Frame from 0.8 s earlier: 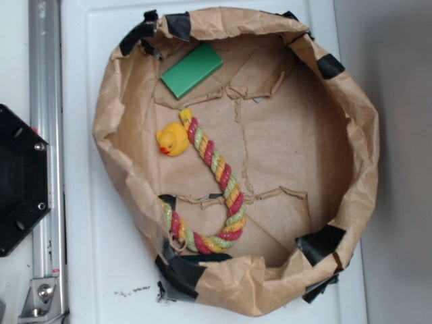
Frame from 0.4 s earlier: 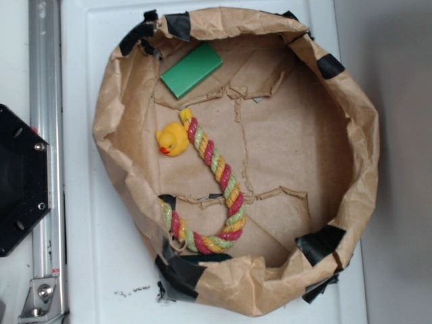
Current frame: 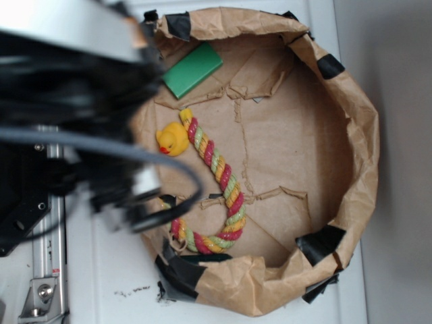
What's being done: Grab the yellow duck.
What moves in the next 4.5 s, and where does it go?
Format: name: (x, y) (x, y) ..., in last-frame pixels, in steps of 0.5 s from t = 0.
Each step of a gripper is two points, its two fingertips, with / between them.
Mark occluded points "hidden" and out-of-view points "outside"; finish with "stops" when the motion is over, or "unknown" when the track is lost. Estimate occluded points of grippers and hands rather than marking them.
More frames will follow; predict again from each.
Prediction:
black robot gripper: (128, 111)/(125, 172) (185, 109)/(184, 168) (213, 104)/(213, 160) (196, 95)/(197, 148) (190, 90)/(192, 141) (201, 94)/(205, 144) (208, 107)/(213, 157) (207, 135)/(212, 186) (201, 126)/(207, 176) (197, 113)/(198, 159)

